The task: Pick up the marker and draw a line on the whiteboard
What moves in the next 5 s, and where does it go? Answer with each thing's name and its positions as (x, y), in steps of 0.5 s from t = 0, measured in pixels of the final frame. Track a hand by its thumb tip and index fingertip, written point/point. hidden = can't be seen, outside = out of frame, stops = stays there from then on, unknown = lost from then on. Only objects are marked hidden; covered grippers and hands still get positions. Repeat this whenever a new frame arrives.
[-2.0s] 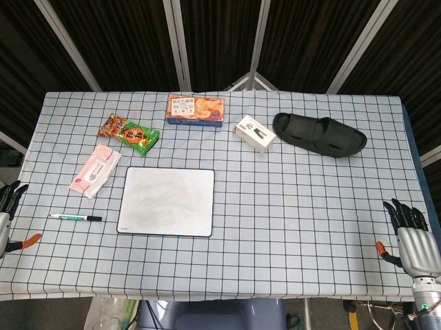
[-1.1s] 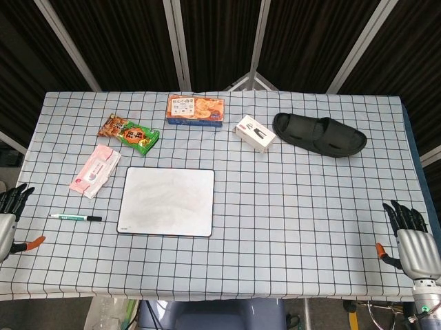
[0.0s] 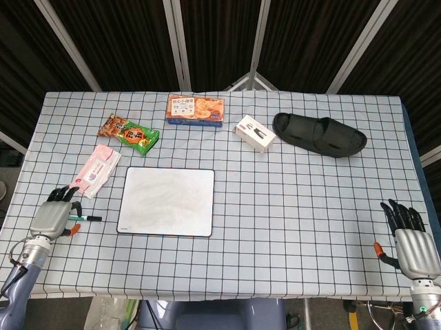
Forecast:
green and white marker with black cap: (75, 217) (75, 217) (75, 217) (75, 217) (75, 217) (77, 217) (90, 193) (118, 174) (144, 171) (158, 178) (167, 187)
left robot hand: (79, 225)/(79, 215) (78, 222)/(80, 210) (81, 222)/(83, 211) (84, 222)/(86, 212) (84, 223)/(87, 214) (87, 220)/(87, 214) (102, 196)/(101, 188) (122, 176)/(120, 170) (148, 172)/(146, 167) (161, 180)/(162, 174) (169, 189)/(170, 183)

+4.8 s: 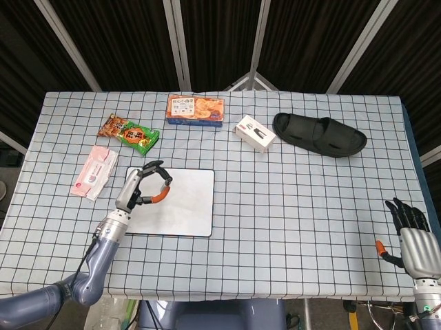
green and white marker with black cap: (165, 186) (168, 189) (171, 191) (173, 189) (176, 190) (171, 189) (164, 185) (162, 184) (165, 188) stops
left robot hand: (168, 187)/(169, 181) (170, 191)/(171, 185) (172, 193)/(174, 186) (175, 192)/(176, 185) (178, 192)/(179, 186) (174, 191)/(175, 185) (167, 187)/(168, 180) (164, 186)/(164, 180) (168, 190)/(168, 184) stops

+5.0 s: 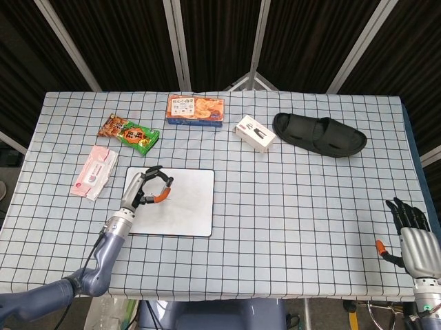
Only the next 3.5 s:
green and white marker with black cap: (166, 187) (167, 188) (161, 190) (154, 188) (121, 175) (92, 197) (94, 210) (96, 219)
left robot hand: (170, 188)/(169, 181) (170, 189)/(170, 183) (164, 192)/(164, 185) (156, 191)/(156, 184) (124, 175)/(123, 168) (101, 199)/(100, 192) (101, 215)/(102, 201) (101, 227)/(103, 208)

